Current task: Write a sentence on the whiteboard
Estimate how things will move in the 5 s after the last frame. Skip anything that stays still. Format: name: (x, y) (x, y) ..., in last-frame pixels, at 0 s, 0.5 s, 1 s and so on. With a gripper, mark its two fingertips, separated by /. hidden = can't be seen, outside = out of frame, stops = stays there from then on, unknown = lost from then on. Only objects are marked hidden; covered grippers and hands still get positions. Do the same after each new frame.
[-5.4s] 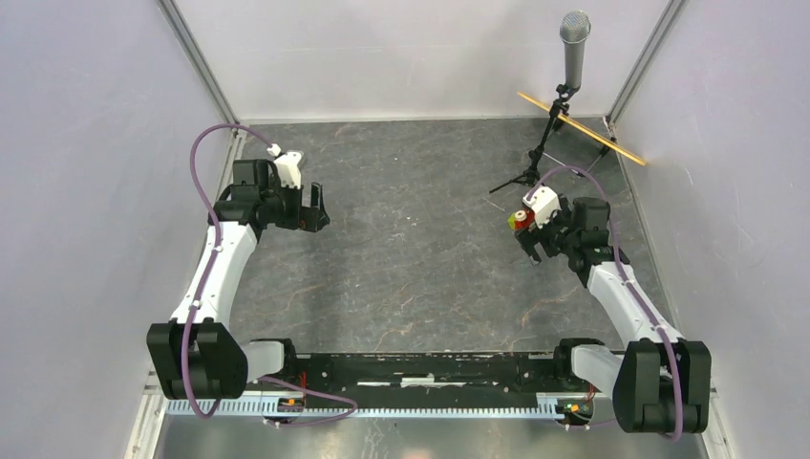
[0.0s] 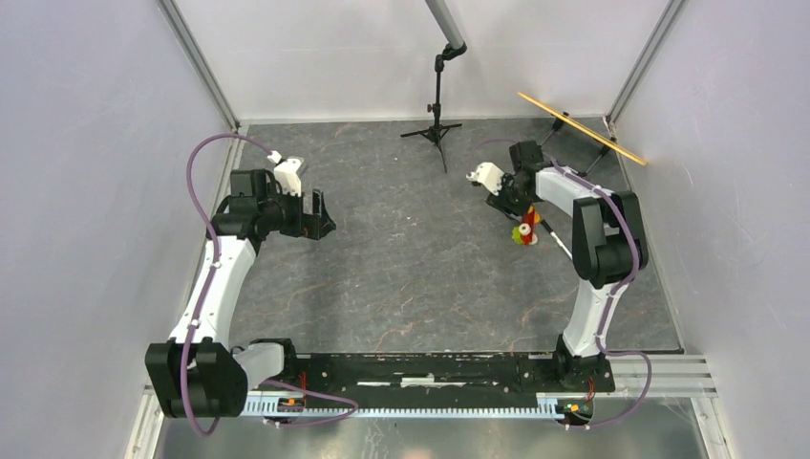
red toy car: (527, 227) (537, 240) (548, 252) (559, 265) (564, 271) stops
robot's right gripper: (510, 216)/(516, 205) (546, 246)/(551, 234) (555, 229)/(562, 217) (563, 171)/(566, 167) (560, 155)/(562, 153) (572, 146)/(572, 146) (577, 146)/(577, 146) (580, 144)/(580, 144) (578, 146)/(578, 146) (571, 152)/(571, 152) (560, 156)/(560, 156)

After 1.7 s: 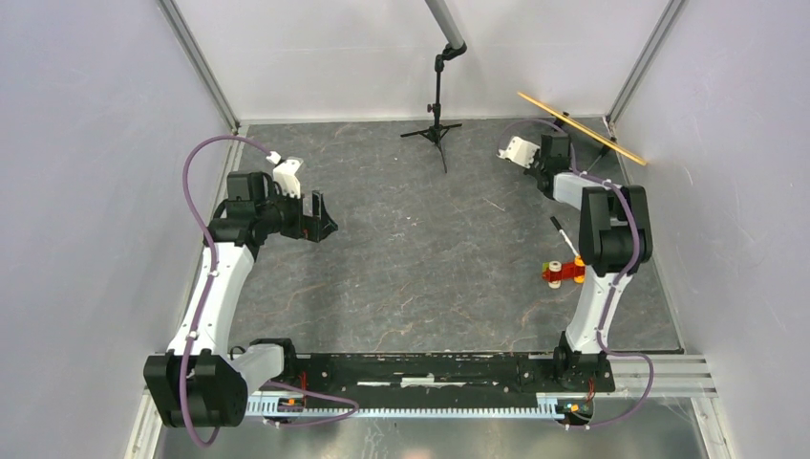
yellow-framed whiteboard: (582, 129) (582, 129) (582, 129) (582, 129) (582, 129) (582, 129) (582, 129) (578, 132) (561, 141) (544, 158) (538, 171)
robot's right gripper: (559, 165)/(561, 162) (563, 149)/(564, 148) (576, 147)/(576, 147) (579, 144)/(579, 144) (579, 144)/(579, 144) (576, 149)/(576, 149) (565, 153)/(565, 153) (552, 159)/(552, 159) (533, 169)/(533, 169) (515, 188)/(515, 188) (513, 197)/(513, 197)

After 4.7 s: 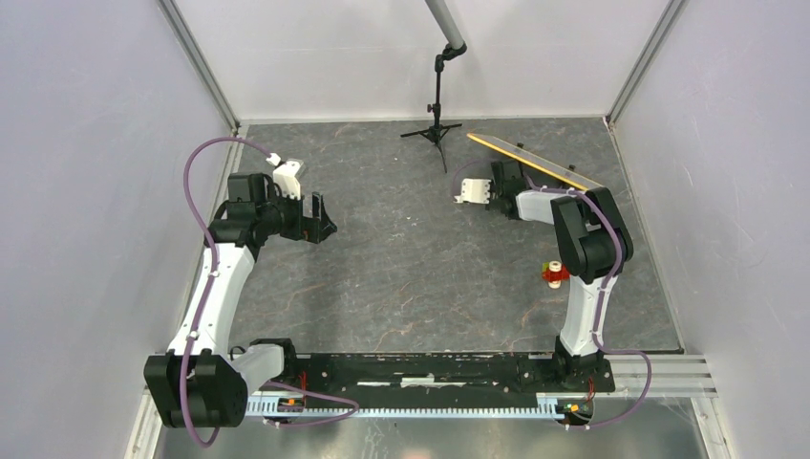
yellow-framed whiteboard: (538, 165) (538, 175) (540, 176) (521, 187) (494, 205) (467, 221) (446, 233) (448, 241) stops
robot's left gripper: (307, 220)/(335, 227) (306, 219)/(335, 227) (306, 219)/(335, 226) (306, 218)/(335, 226) (307, 218)/(335, 226) (307, 218)/(336, 226) (308, 218)/(336, 226) (306, 214)/(335, 223) (298, 211)/(329, 217) (246, 183)/(280, 174) (273, 203)/(304, 201)
robot's right gripper: (514, 193)/(514, 193) (513, 198)/(513, 198) (510, 204)/(510, 204) (495, 215)/(495, 215) (474, 228)/(474, 228) (436, 244)/(436, 243) (425, 254)/(425, 247) (430, 256)/(430, 246) (420, 287)/(415, 267) (360, 300)/(354, 266) (389, 202)/(400, 166)

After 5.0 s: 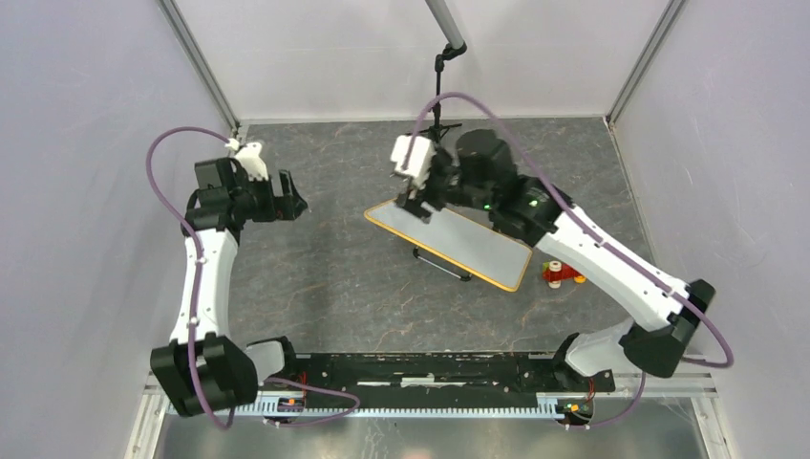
yellow-framed whiteboard: (448, 241) (448, 241) (448, 241) (447, 243) (446, 254) (444, 263) stops
robot's left gripper: (275, 204)/(305, 204) (303, 251)/(317, 277) (321, 271)/(320, 300) (327, 266)/(325, 296) (332, 257)/(334, 287) (331, 237)/(346, 268) (316, 224)/(339, 248) (315, 225)/(339, 248) (316, 225)/(340, 248) (310, 225)/(335, 245) (290, 219)/(319, 228)
robot's right gripper: (395, 199)/(407, 164) (480, 212)/(492, 197) (473, 219)/(483, 205) (471, 215)/(477, 201) (488, 247)/(491, 237) (491, 261)/(492, 245) (487, 233)/(482, 215) (475, 237)/(469, 220) (469, 239)/(463, 226) (466, 233)/(464, 229) (473, 241)/(473, 236)

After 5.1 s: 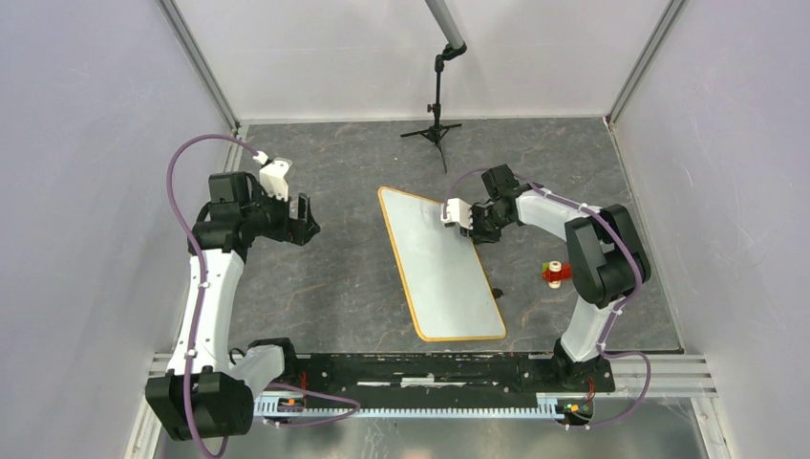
yellow-framed whiteboard: (442, 268) (419, 244) (407, 233) (395, 235) (395, 235) (398, 243) (410, 266) (416, 274) stops
robot's left gripper: (290, 218)/(318, 227) (288, 217)/(317, 225) (279, 216)/(310, 218) (271, 209)/(302, 208) (273, 209)/(304, 209) (275, 214)/(306, 214) (277, 213)/(306, 213) stops
robot's right gripper: (474, 241)/(474, 237) (475, 238)/(476, 235) (471, 245)/(474, 241) (457, 273)/(463, 261) (459, 265)/(466, 256) (467, 260)/(467, 260) (482, 276)/(482, 276) (489, 298)/(491, 286) (488, 303)/(490, 287) (486, 288)/(490, 267) (481, 307)/(482, 287)

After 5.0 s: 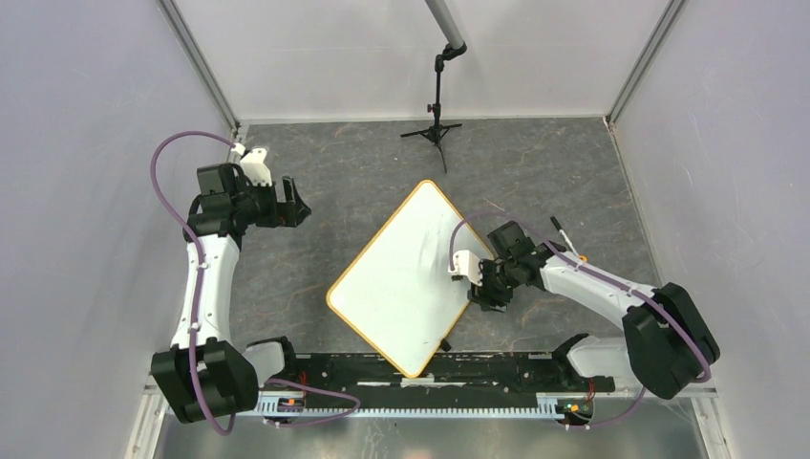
robot's left gripper: (279, 208)/(309, 210) (280, 210)/(310, 212) (282, 197)/(311, 202) (321, 200)/(336, 236) (429, 317)/(409, 344) (449, 356)/(432, 373) (435, 349)/(425, 359) (430, 349)/(427, 352) (432, 335)/(429, 337) (460, 314)/(437, 337) (462, 245)/(459, 283)
robot's right gripper: (481, 309)/(481, 289) (479, 320)/(478, 301) (527, 249)/(538, 231) (516, 253)/(527, 236) (523, 228)/(538, 215) (519, 230)/(533, 216) (519, 231)/(533, 217) (519, 231)/(533, 218) (520, 232)/(534, 218) (523, 232)/(541, 215) (561, 217)/(579, 205)

